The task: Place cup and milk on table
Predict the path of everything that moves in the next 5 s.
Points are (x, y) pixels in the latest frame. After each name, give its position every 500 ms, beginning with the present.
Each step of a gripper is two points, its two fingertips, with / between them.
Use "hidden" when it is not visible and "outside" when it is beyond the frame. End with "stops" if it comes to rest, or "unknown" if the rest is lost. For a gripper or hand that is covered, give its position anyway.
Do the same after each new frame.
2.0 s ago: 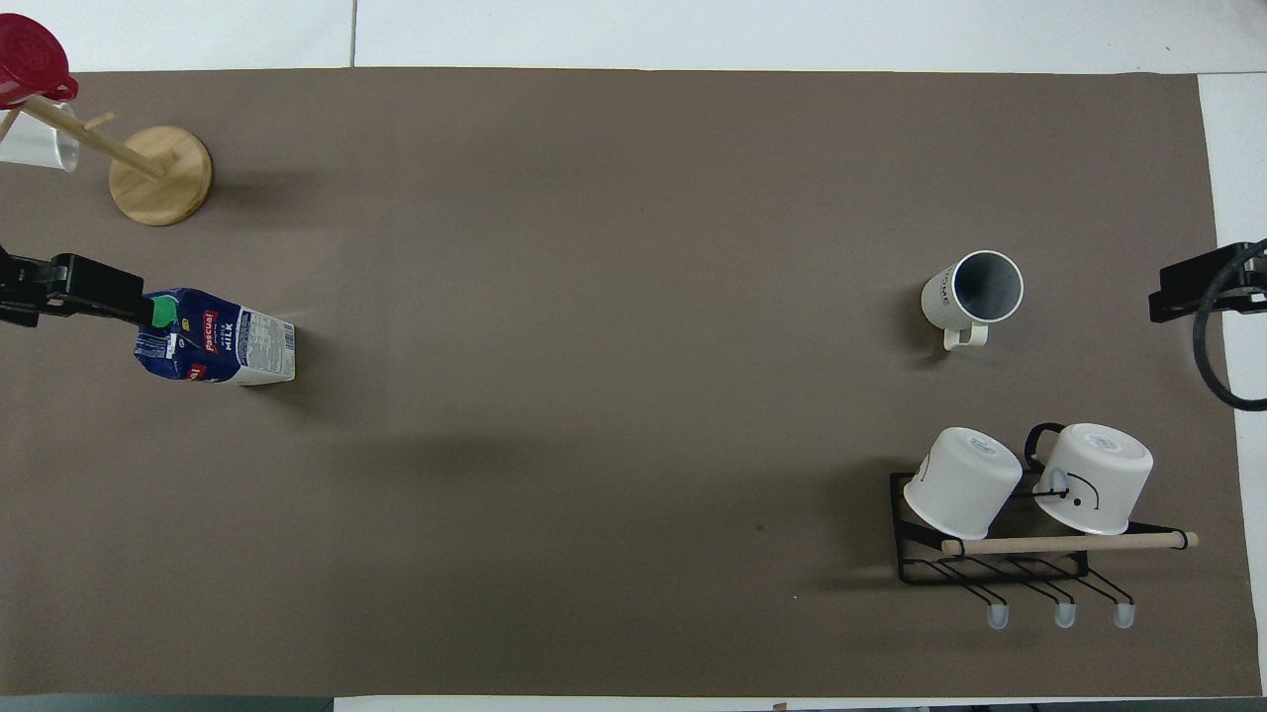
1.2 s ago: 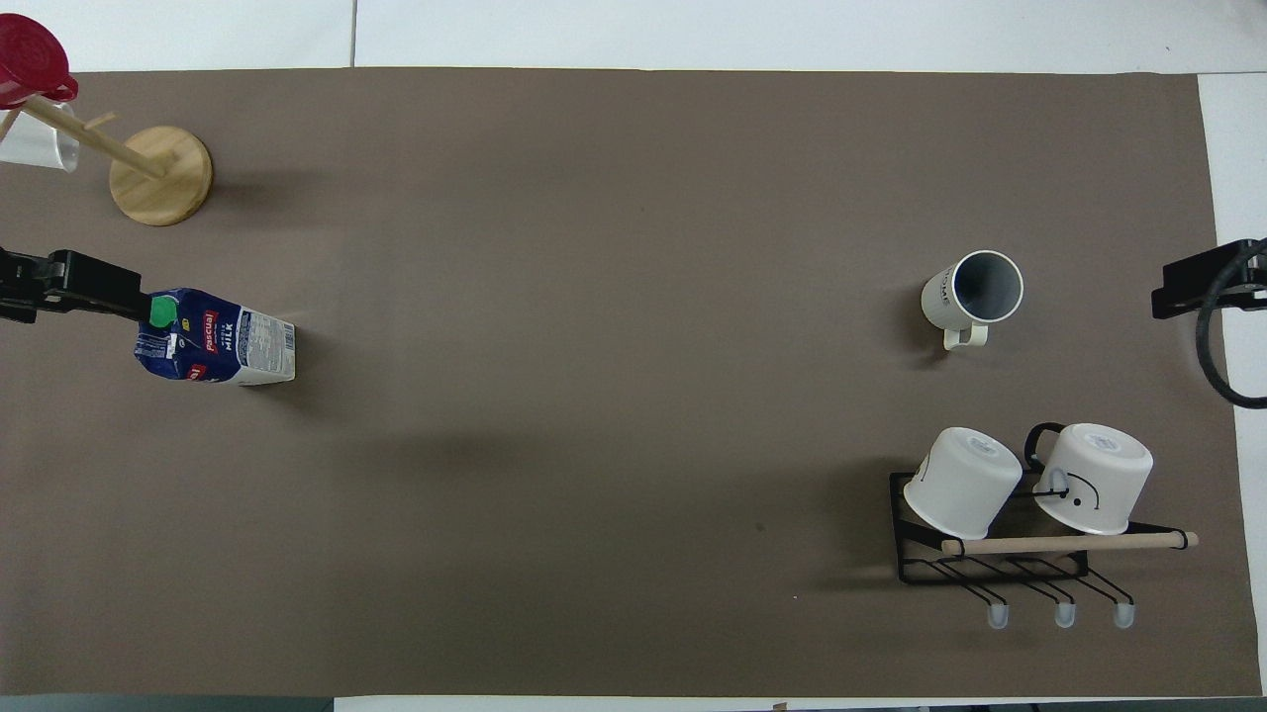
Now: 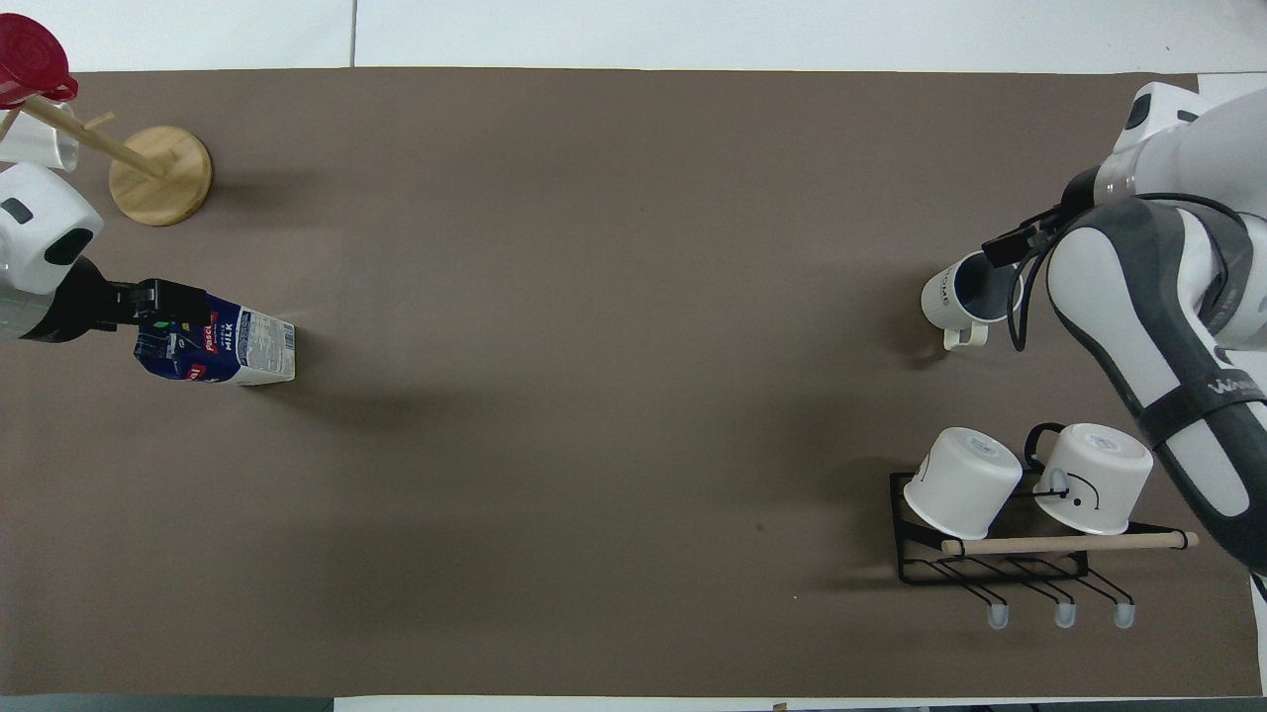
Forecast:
blue and white milk carton: (216, 340) (216, 340) (216, 339) (210, 329) (176, 331) (168, 342) (154, 350) (141, 338) (219, 326) (424, 317) (554, 318)
white mug with grey interior: (972, 295) (972, 295) (972, 294) (953, 288) (818, 274) (688, 312) (683, 321) stops
robot's left gripper: (199, 312)/(110, 318) (206, 317)/(122, 325) (210, 317)/(133, 325) (184, 307)/(150, 310) (143, 313)/(105, 316) (144, 322)/(106, 325) (126, 330)/(86, 333) (101, 314)/(59, 317) (183, 305)/(141, 310) (444, 295)/(407, 301) (567, 300)/(532, 305)
robot's right gripper: (1059, 216)/(992, 252) (1038, 243)/(981, 285) (1011, 261)/(988, 279) (998, 264)/(995, 266) (823, 261)/(819, 262) (723, 299)/(720, 300) (720, 309)/(714, 311) (772, 275)/(707, 287) (998, 225)/(904, 217) (1198, 293)/(1090, 280) outside/(1181, 303)

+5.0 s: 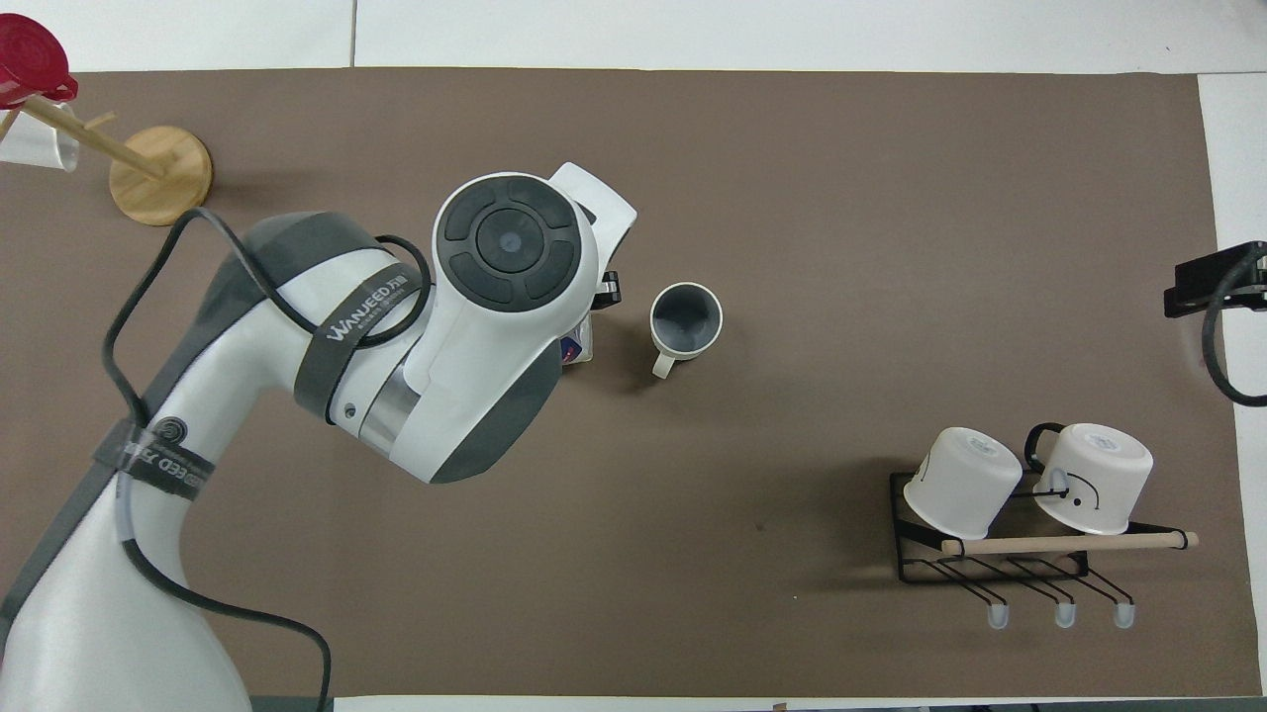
blue and white milk carton: (554, 318) hidden hidden hidden (592, 324) stops
robot's left gripper: (562, 300)/(528, 306) (615, 313)/(581, 317) (611, 313)/(577, 318) (614, 312)/(570, 318) (616, 281)/(525, 299) (476, 274)/(380, 290) (314, 263)/(214, 271) (197, 255)/(85, 270) (118, 283)/(5, 295) (124, 287)/(13, 298) (124, 293)/(13, 298)
robot's right gripper: outside/(1180, 304) outside/(1174, 292) outside/(1153, 292) stops

